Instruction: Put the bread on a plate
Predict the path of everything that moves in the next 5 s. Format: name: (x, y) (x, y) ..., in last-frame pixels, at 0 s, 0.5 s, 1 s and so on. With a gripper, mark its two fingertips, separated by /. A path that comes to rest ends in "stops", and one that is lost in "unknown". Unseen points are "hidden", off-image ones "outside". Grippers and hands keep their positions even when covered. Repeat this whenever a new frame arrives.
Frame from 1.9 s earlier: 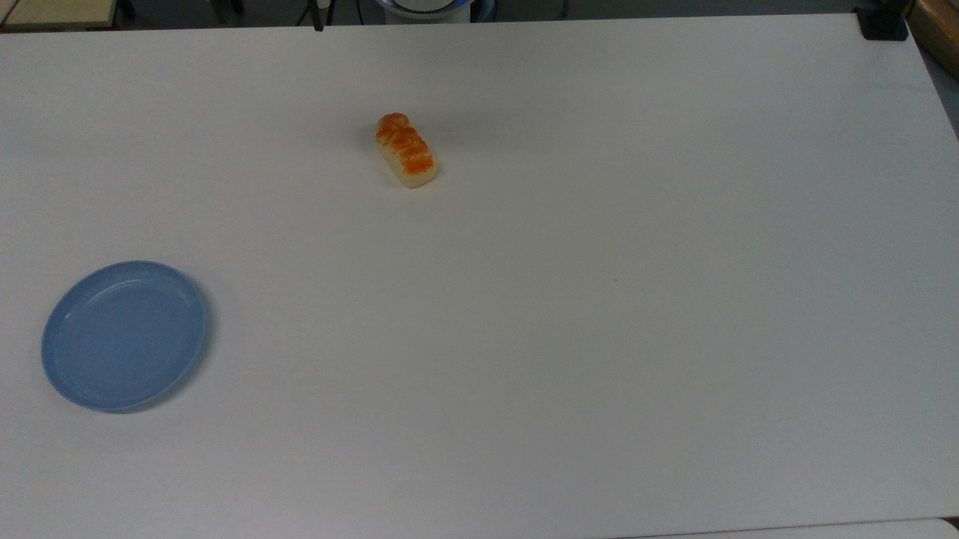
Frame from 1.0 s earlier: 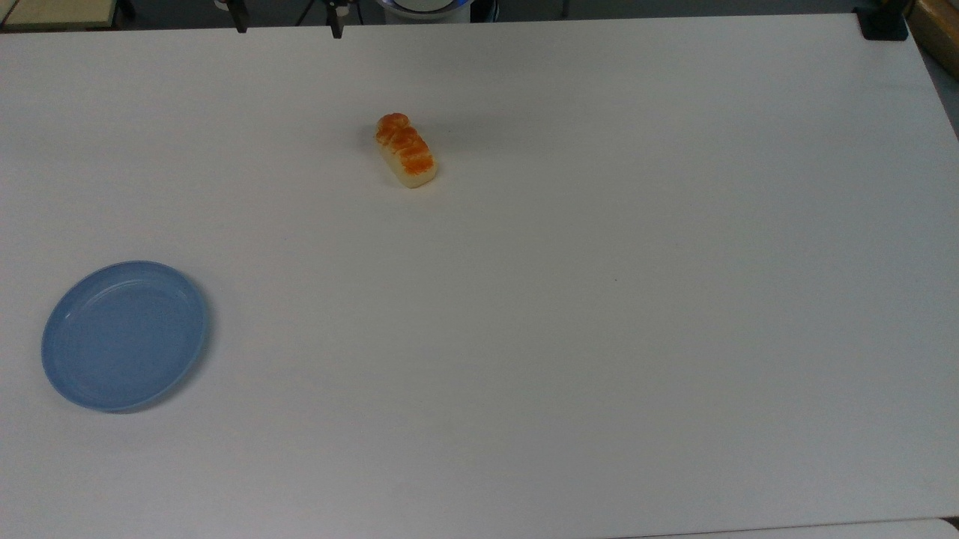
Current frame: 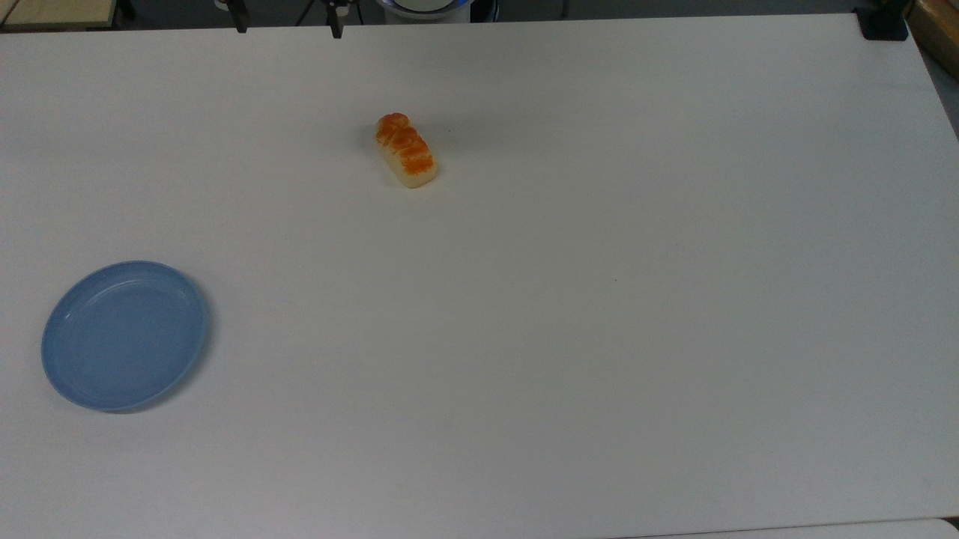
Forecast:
golden bread roll: (408, 150) (408, 150) (408, 150) (408, 150) (408, 150) (408, 150) (408, 150) (408, 150) (404, 150) (379, 154) (275, 145)
black two-finger gripper: (241, 33)/(337, 37) (239, 34)/(334, 39) (238, 34)/(333, 31) (290, 43)/(377, 30) (327, 62)/(397, 31) (335, 92)/(394, 54) (355, 133)/(412, 98) (378, 161)/(433, 130) (387, 167)/(428, 146) (363, 164)/(395, 152) (256, 148)/(291, 149)

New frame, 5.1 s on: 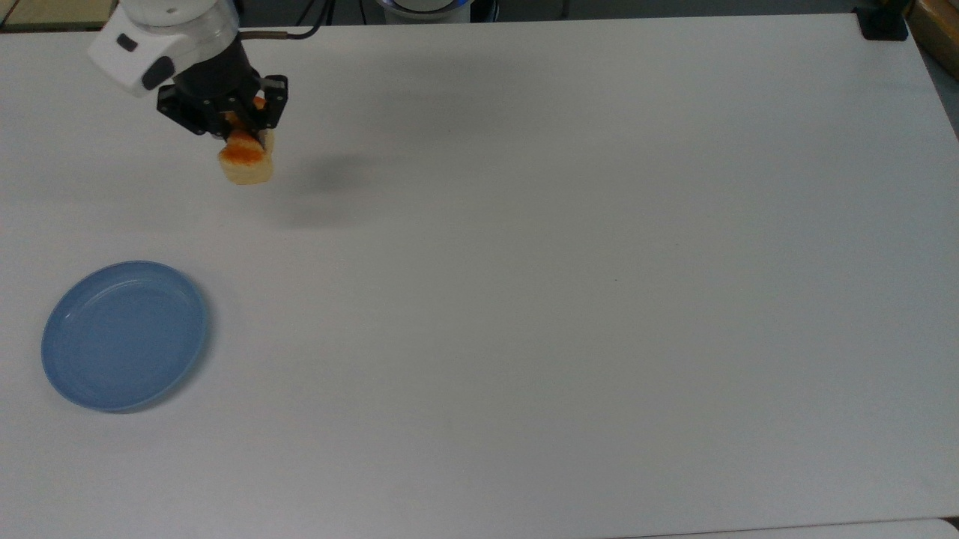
golden bread roll: (247, 142) (189, 223) (138, 270) (113, 293) (111, 301) (109, 311) stops
black two-finger gripper: (228, 144)/(264, 148) (178, 218)/(204, 232) (127, 263)/(146, 281) (102, 287)/(118, 307) (100, 292)/(117, 314) (98, 293)/(121, 322) (88, 283)/(113, 314) (135, 156)/(171, 194) outside (265, 49)/(360, 61) (261, 53)/(357, 61)

